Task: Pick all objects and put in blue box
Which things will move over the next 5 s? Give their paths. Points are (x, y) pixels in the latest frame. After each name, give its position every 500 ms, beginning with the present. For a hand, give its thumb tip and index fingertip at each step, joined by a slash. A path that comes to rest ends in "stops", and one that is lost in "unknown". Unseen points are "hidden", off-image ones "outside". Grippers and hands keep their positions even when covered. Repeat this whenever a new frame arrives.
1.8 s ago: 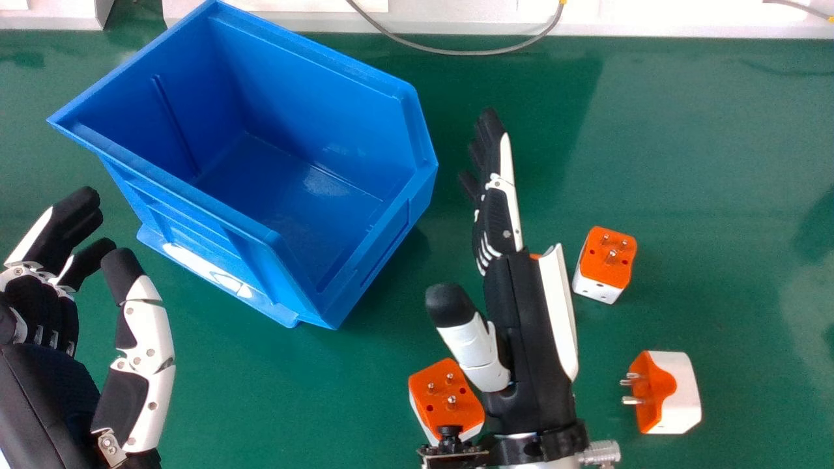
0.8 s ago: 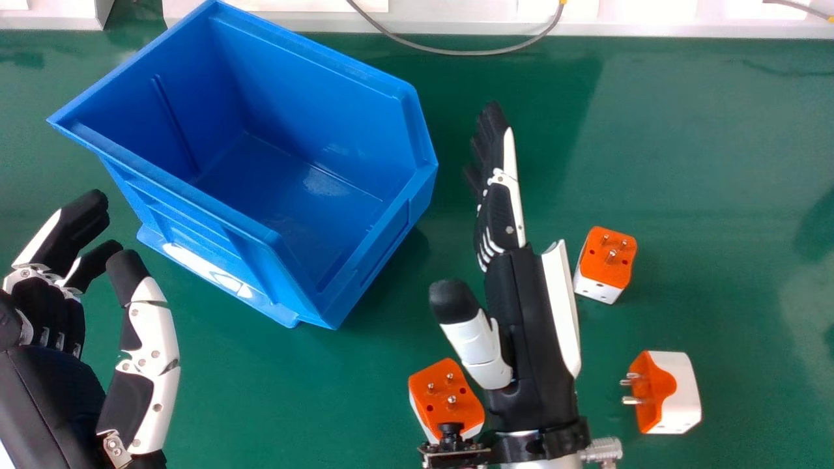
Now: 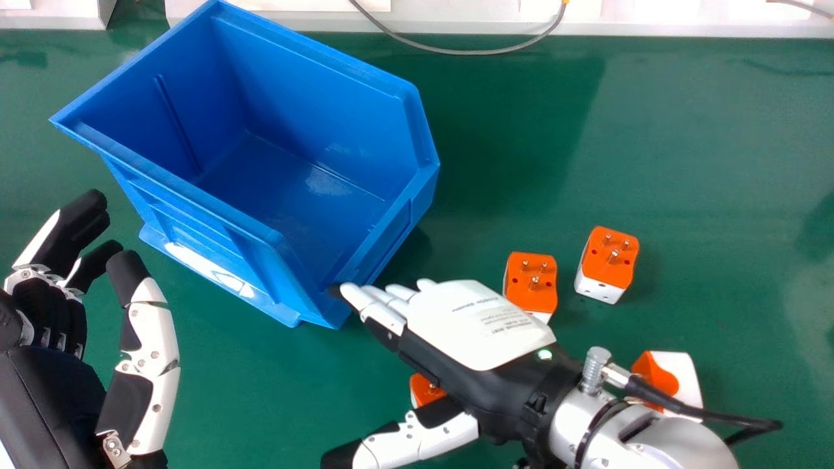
orange and white plug adapter: (446, 405) (446, 405) (446, 405) (446, 405) (445, 407) (442, 411) (430, 351) (416, 275) (376, 201) (297, 130) (298, 167)
right robot hand: (327, 460)/(331, 289) (392, 466)/(342, 314) (446, 468)/(347, 334) (469, 464)/(352, 349) (465, 458)/(374, 367) (455, 458)/(395, 386) (438, 401)/(396, 321) (419, 329)/(392, 234) (376, 257)/(357, 156) (294, 185)/(274, 89) (294, 215)/(263, 126)

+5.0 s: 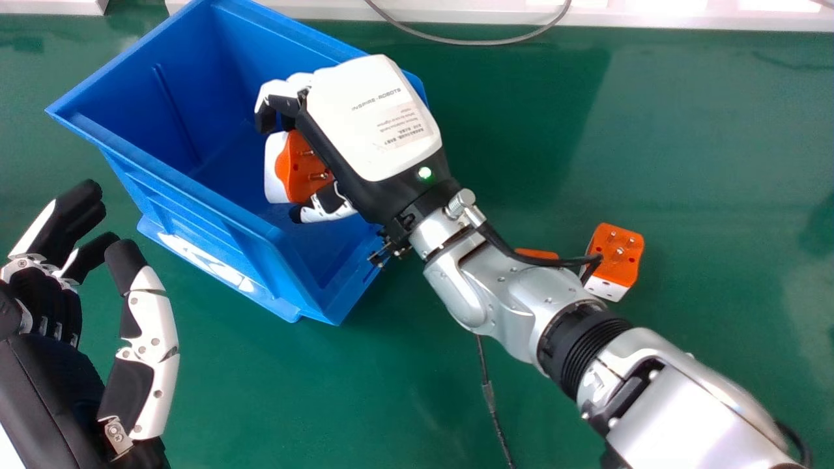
orange and white plug adapter: (298, 167) (297, 229) (298, 234) stops
right robot hand: (294, 215)/(263, 126) (283, 211)/(214, 12) (349, 223)/(369, 5) (418, 244)/(497, 17) (492, 296)/(517, 100) (567, 349)/(538, 184) (579, 334)/(529, 191) (591, 320)/(520, 199) (600, 325)/(521, 205) (609, 344)/(529, 211) (623, 339)/(549, 204)

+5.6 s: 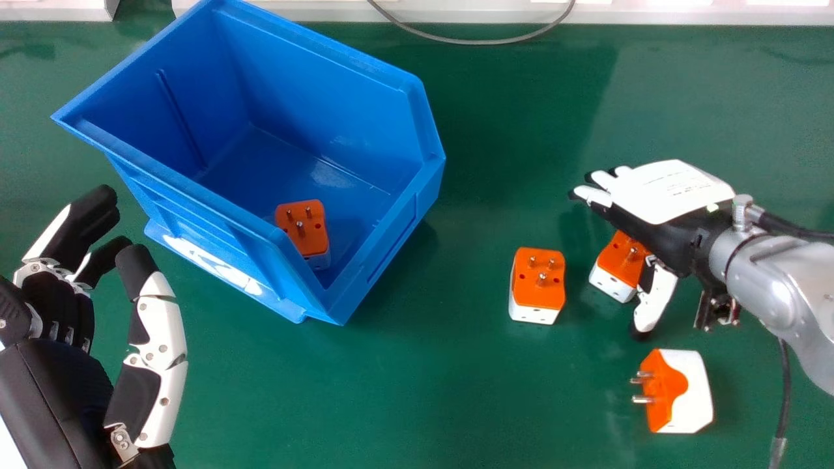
orange and white plug adapter: (302, 234) (302, 234) (307, 235) (310, 236) (306, 236) (304, 235) (300, 237) (282, 239) (276, 242) (286, 238) (293, 236)
orange and white plug adapter: (622, 264) (622, 264) (625, 265) (628, 266) (626, 264) (627, 264) (623, 263) (607, 264) (603, 270) (583, 253) (557, 214)
orange and white plug adapter: (537, 285) (537, 285) (541, 287) (543, 288) (540, 286) (538, 285) (535, 285) (514, 279) (511, 280) (519, 280) (522, 283)
right robot hand: (640, 334)/(572, 195) (629, 333)/(559, 204) (630, 333)/(553, 209) (634, 333)/(551, 209) (657, 329)/(568, 208) (679, 327)/(585, 210) (665, 323)/(573, 216) (638, 303)/(585, 230) (630, 296)/(590, 235) (613, 278)/(577, 220) (610, 235)/(583, 174)

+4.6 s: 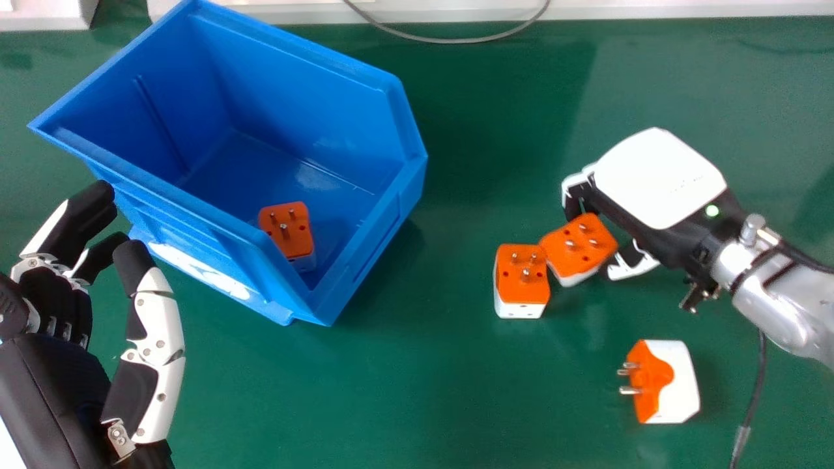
orange and white plug adapter: (579, 249) (551, 206) stops
right robot hand: (609, 274)/(573, 216) (610, 225)/(585, 163) (610, 221)/(585, 159) (605, 257)/(566, 199) (623, 271)/(528, 122) (619, 271)/(517, 134) (615, 259)/(504, 147) (611, 248)/(491, 160) (606, 237)/(483, 172) (598, 232)/(491, 180) (581, 246)/(501, 198)

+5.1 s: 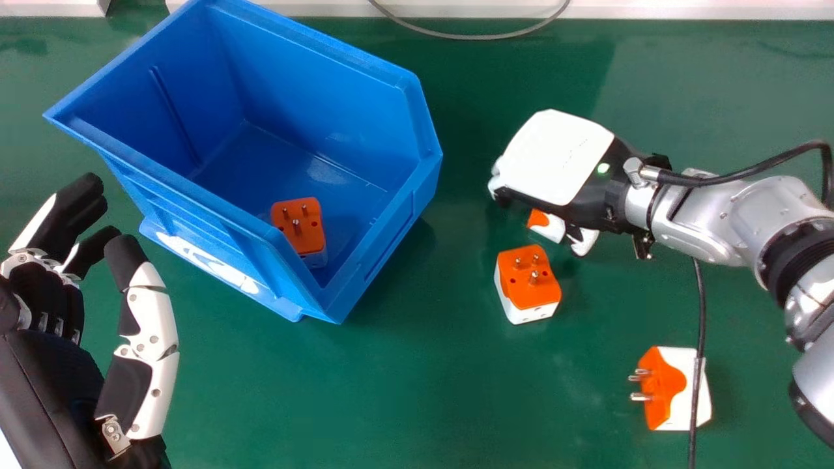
orange and white plug adapter: (555, 208) (568, 215) (560, 199) (551, 173) (542, 134) (499, 95) (407, 85) (331, 84) (320, 120) (308, 157) (298, 178)
right robot hand: (577, 250)/(503, 202) (582, 254)/(525, 212) (576, 240)/(519, 197) (568, 217)/(513, 172) (556, 180)/(507, 134) (516, 143)/(457, 94) (418, 138)/(359, 76) (337, 137)/(276, 66) (322, 159)/(253, 83) (306, 180)/(231, 99) (296, 194)/(223, 82)

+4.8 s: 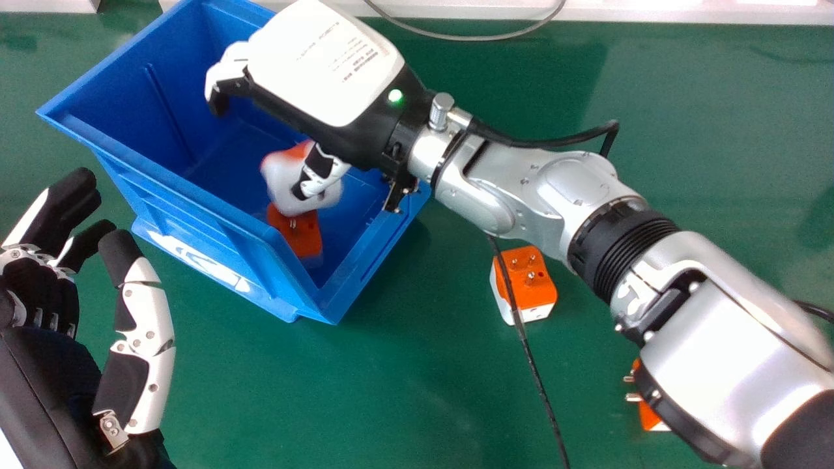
orange and white plug adapter: (294, 234) (291, 241) (286, 248) (287, 249) (289, 248) (286, 249) (285, 250) (279, 253) (283, 251) stops
orange and white plug adapter: (301, 179) (294, 176) (286, 177) (286, 180) (289, 179) (285, 179) (284, 181) (278, 184) (281, 182) stops
orange and white plug adapter: (526, 284) (526, 284) (523, 285) (522, 286) (524, 286) (520, 283) (517, 282) (516, 285) (520, 284) (494, 177) (393, 148)
right robot hand: (297, 193)/(218, 109) (295, 197)/(232, 41) (384, 272)/(332, 71) (528, 393)/(469, 200) (535, 375)/(450, 222) (537, 345)/(440, 231) (537, 337)/(434, 238) (528, 335)/(469, 279) (532, 335)/(476, 279) (489, 236)/(450, 155) (386, 217)/(342, 119)

